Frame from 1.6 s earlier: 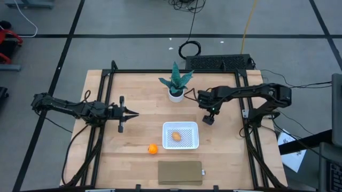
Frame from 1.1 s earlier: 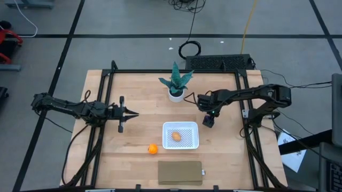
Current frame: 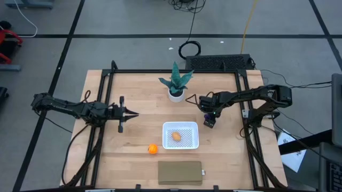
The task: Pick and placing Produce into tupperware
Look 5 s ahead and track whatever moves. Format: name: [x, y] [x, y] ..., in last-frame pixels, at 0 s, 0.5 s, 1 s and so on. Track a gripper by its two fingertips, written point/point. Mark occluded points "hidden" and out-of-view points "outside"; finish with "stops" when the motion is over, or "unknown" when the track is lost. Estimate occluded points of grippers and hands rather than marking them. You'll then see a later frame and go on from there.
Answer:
purple grape bunch: [208, 116] [208, 114] [207, 112] [205, 109] [204, 107] [200, 111] [191, 119] hidden hidden hidden hidden
robot's right gripper: [208, 122]/[210, 117] [206, 120]/[208, 115] [209, 119]/[211, 113] [205, 116]/[207, 109] [207, 114]/[209, 108] [203, 116]/[204, 109] [195, 125]/[195, 117] [188, 133]/[184, 126] [187, 136]/[183, 130] [186, 139]/[182, 132] [185, 139]/[182, 132]

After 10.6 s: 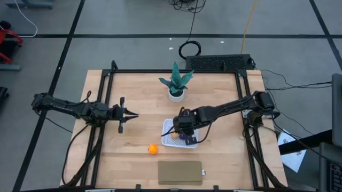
robot's right gripper: [182, 131]/[182, 129] [181, 128]/[181, 128] [172, 121]/[172, 121] [170, 113]/[170, 113] [170, 116]/[170, 116] [170, 120]/[170, 120] [170, 116]/[170, 116] [176, 114]/[176, 114] [189, 111]/[189, 111] [202, 115]/[202, 115] [207, 114]/[207, 114]

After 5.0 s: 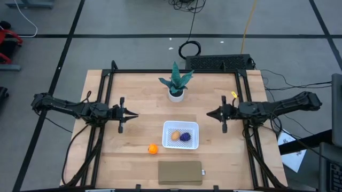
robot's left gripper: [139, 115]/[139, 116] [139, 115]/[139, 116] [139, 115]/[139, 116] [139, 115]/[139, 116] [139, 115]/[139, 117] [139, 116]/[139, 117] [139, 116]/[138, 117] [139, 116]/[138, 117] [141, 122]/[141, 123] [146, 132]/[146, 133] [150, 139]/[150, 140]

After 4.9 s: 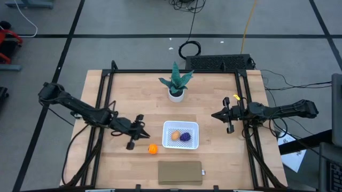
robot's left gripper: [150, 137]/[150, 138] [151, 143]/[151, 145] [147, 146]/[147, 147] [152, 156]/[152, 157] [158, 154]/[159, 155] [158, 152]/[159, 153] [156, 149]/[158, 152] [149, 144]/[159, 155] [149, 142]/[160, 152] [147, 145]/[159, 153] [148, 145]/[160, 154]

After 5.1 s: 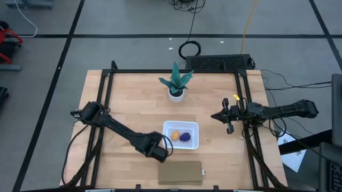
robot's left gripper: [148, 145]/[159, 154] [149, 145]/[160, 153] [149, 144]/[160, 153] [149, 144]/[160, 153] [149, 145]/[160, 154] [147, 145]/[159, 153] [148, 145]/[159, 153] [151, 146]/[158, 152] [152, 148]/[159, 155] stops

